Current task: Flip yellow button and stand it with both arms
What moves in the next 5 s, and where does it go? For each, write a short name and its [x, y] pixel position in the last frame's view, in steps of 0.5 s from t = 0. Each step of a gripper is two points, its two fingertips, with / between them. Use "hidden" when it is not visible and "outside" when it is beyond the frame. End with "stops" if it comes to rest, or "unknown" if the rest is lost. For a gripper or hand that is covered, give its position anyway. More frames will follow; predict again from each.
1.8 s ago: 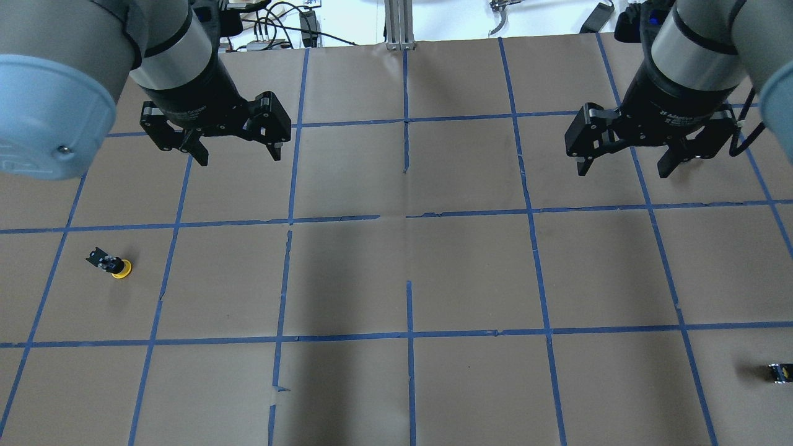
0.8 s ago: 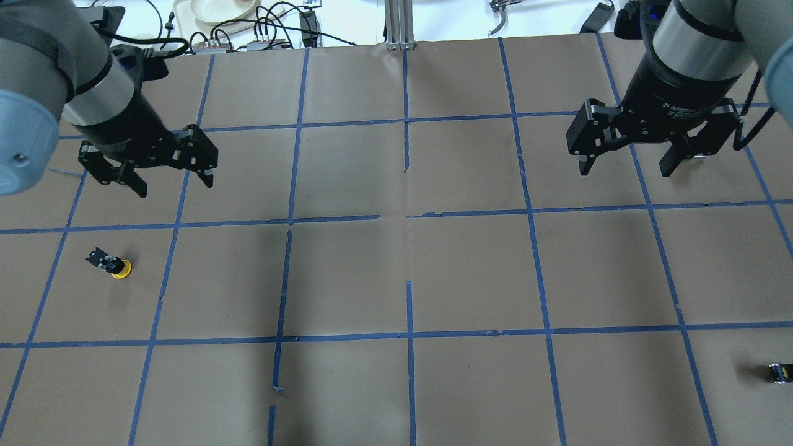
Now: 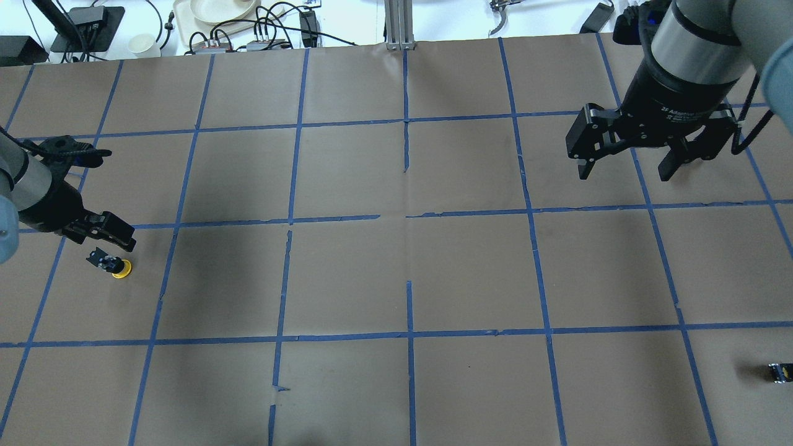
yellow push button: [109, 264] [109, 264] [109, 264] [109, 264] [126, 260] [184, 252] [269, 240] [354, 229] [404, 201] [439, 185] [470, 169]
robot's left gripper: [83, 241]/[127, 250] [90, 238]/[120, 261] [94, 246]/[118, 267] [88, 250]/[108, 268] [98, 252]/[110, 262] [159, 249]/[171, 254] [249, 249]/[261, 246] [337, 237]/[345, 228] [395, 212]/[398, 200] [432, 198]/[431, 186] [452, 181]/[448, 170]
robot's right gripper: [585, 175]/[660, 177] [583, 177]/[658, 179] [584, 177]/[658, 179] [583, 178]/[658, 180] [584, 178]/[658, 180] [583, 174]/[658, 177] [558, 148]/[626, 171] [517, 116]/[570, 163] [509, 112]/[557, 163] [507, 102]/[549, 159] [495, 117]/[534, 176]

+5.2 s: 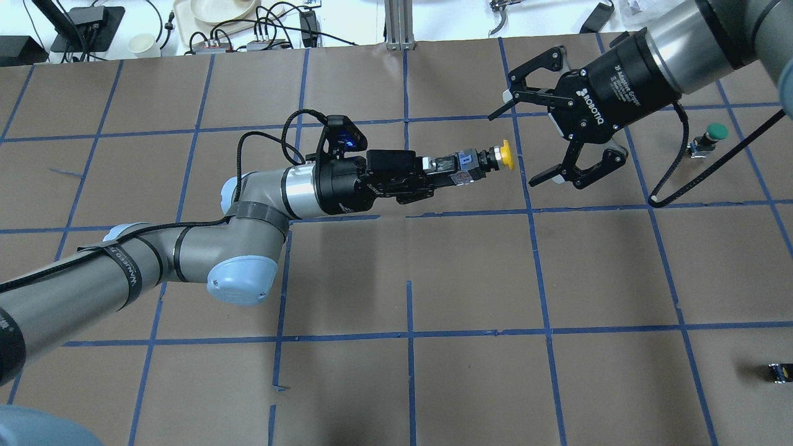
yellow push button: [483, 161] [492, 159] [493, 159] [493, 157] [494, 153] [507, 147] [568, 161] [630, 175] [693, 192] [757, 213] [771, 218]
robot's left gripper: [463, 175]/[458, 164] [473, 173]/[467, 162] [473, 173]/[467, 163] [472, 173]/[467, 162] [472, 174]/[466, 160] [465, 162]/[461, 128] [443, 102]/[463, 57] [408, 102]/[443, 57] [339, 140]/[388, 105] [263, 155]/[322, 140] [213, 166]/[277, 163]
robot's right gripper: [492, 121]/[529, 180] [494, 121]/[529, 181] [499, 134]/[527, 181] [501, 142]/[518, 169] [502, 140]/[518, 166] [515, 126]/[532, 153] [585, 139]/[608, 159] [671, 164]/[698, 167] [737, 177]/[758, 169] [777, 199]/[791, 185] [791, 212]/outside

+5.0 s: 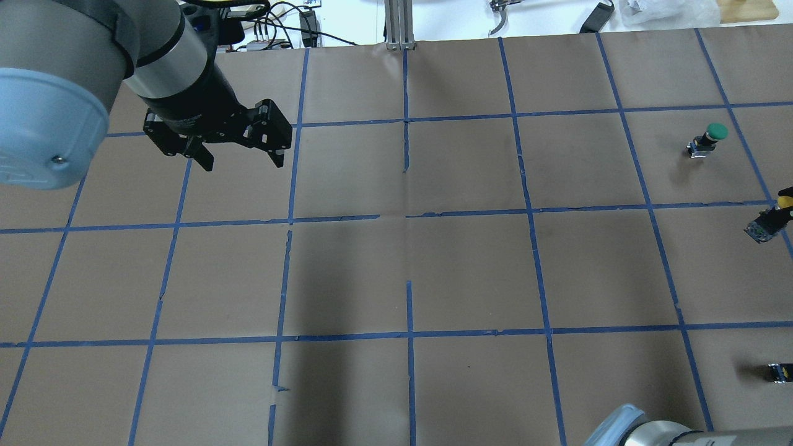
yellow push button: [772, 218] [765, 221] [751, 223] [746, 228] [747, 235] [746, 241] stops
robot's right gripper: [790, 211]/outside [787, 218]/[787, 198] [769, 219]/[767, 198] [761, 225]/[758, 204] [767, 233]/[763, 212] [770, 239]/[763, 206] outside outside [728, 162]/[771, 126] [691, 165]/[751, 148] [666, 193]/[738, 182]

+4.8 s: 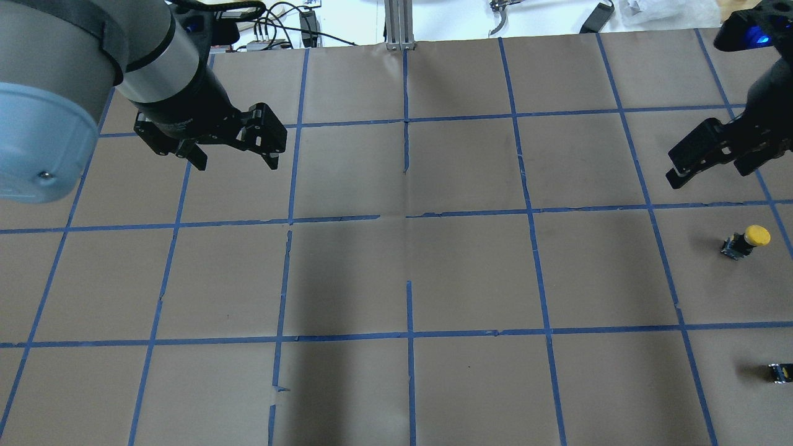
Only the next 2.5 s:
robot's right gripper: [676, 181]/[743, 169] [626, 207]/[702, 199] [592, 200]/[668, 195] [587, 186]/[664, 187] [588, 190]/[665, 190] [589, 193]/[666, 195]

